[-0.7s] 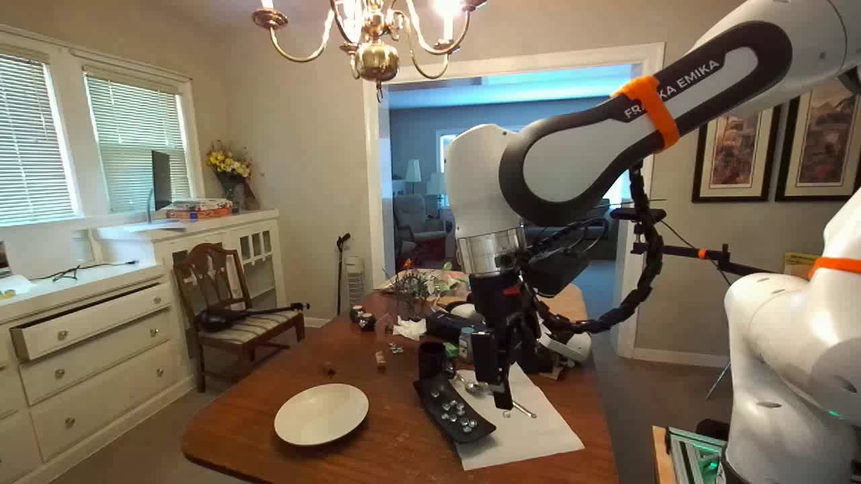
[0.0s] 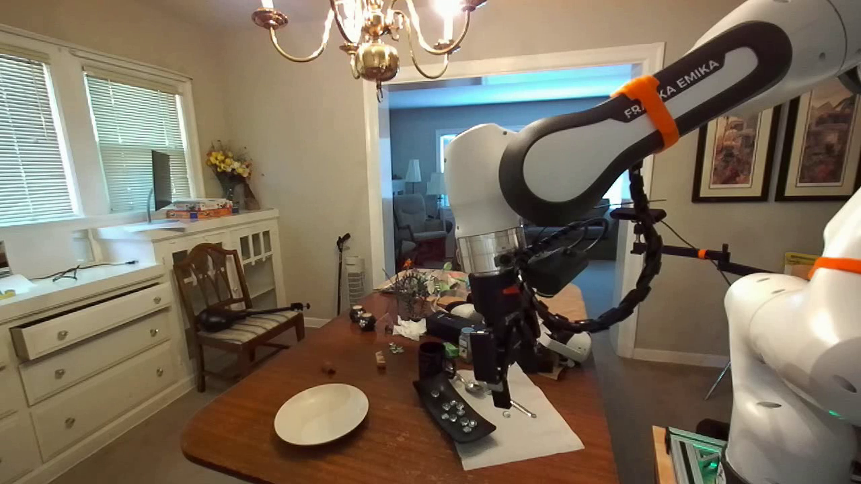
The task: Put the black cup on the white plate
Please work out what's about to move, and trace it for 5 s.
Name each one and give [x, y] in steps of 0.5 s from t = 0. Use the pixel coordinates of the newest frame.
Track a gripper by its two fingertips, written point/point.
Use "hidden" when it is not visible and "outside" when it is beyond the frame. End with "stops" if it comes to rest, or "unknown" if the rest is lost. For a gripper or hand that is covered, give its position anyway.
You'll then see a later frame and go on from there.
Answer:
gripper: [530, 372]/[505, 404] [495, 356]/[457, 375] [479, 345]/[442, 354] [477, 337]/[445, 344] [492, 332]/[463, 343] [494, 329]/[466, 339] [462, 328]/[434, 333] [439, 345]/[416, 352] [436, 344]/[415, 352] [427, 348]/[408, 359] [425, 357]/[409, 366]

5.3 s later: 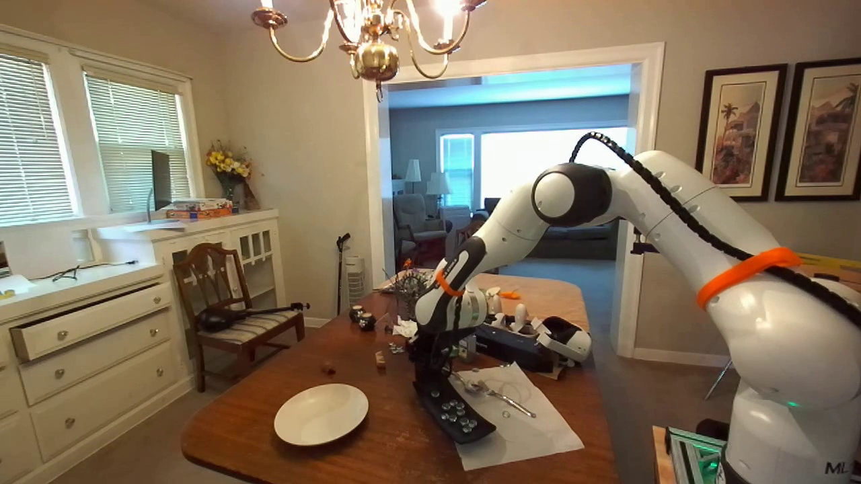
black cup: [430, 362] [420, 358] [384, 356] [361, 355] [345, 356] [342, 366] [338, 376] [336, 388] [331, 395] stops
gripper: [420, 356]/[412, 361] [412, 352]/[409, 353] [377, 351]/[375, 352] [350, 347]/[347, 349] [332, 352]/[329, 353] [316, 355]/[314, 358] [329, 375]/[327, 377] [329, 388]/[328, 390] [324, 396]/[323, 399] stops

